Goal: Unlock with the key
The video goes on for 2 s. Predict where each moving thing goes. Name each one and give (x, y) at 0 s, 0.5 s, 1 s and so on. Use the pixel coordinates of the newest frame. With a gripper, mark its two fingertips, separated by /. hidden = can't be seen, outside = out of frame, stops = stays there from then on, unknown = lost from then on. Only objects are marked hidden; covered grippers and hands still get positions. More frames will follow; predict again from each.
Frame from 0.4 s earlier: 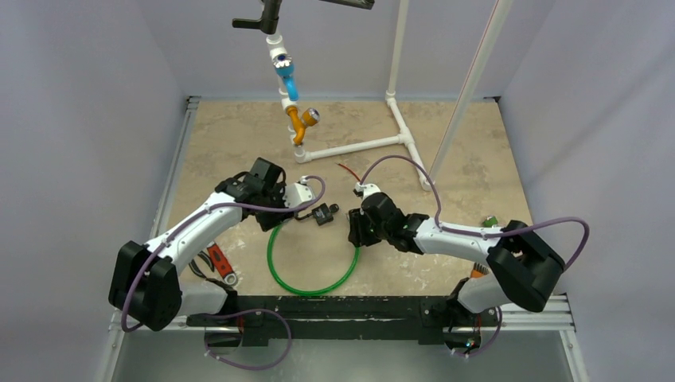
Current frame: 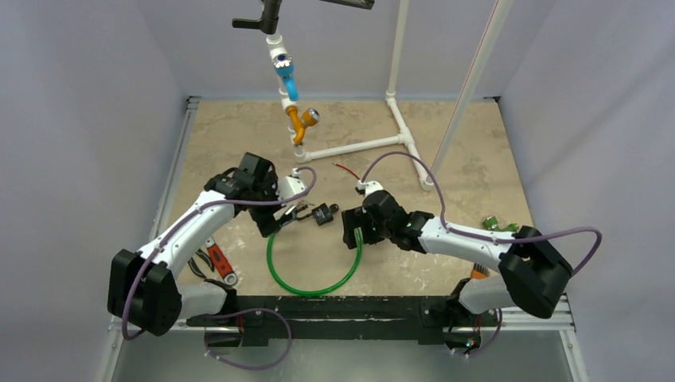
robot's left gripper: (265, 202)/(278, 230) (228, 177)/(252, 191) (217, 180)/(247, 184) (222, 187)/(250, 189) (236, 184)/(263, 191)
robot's right gripper: (344, 239)/(371, 229) (385, 180)/(417, 182) (434, 188)/(466, 201) (454, 178)/(483, 194) (445, 169)/(475, 181)

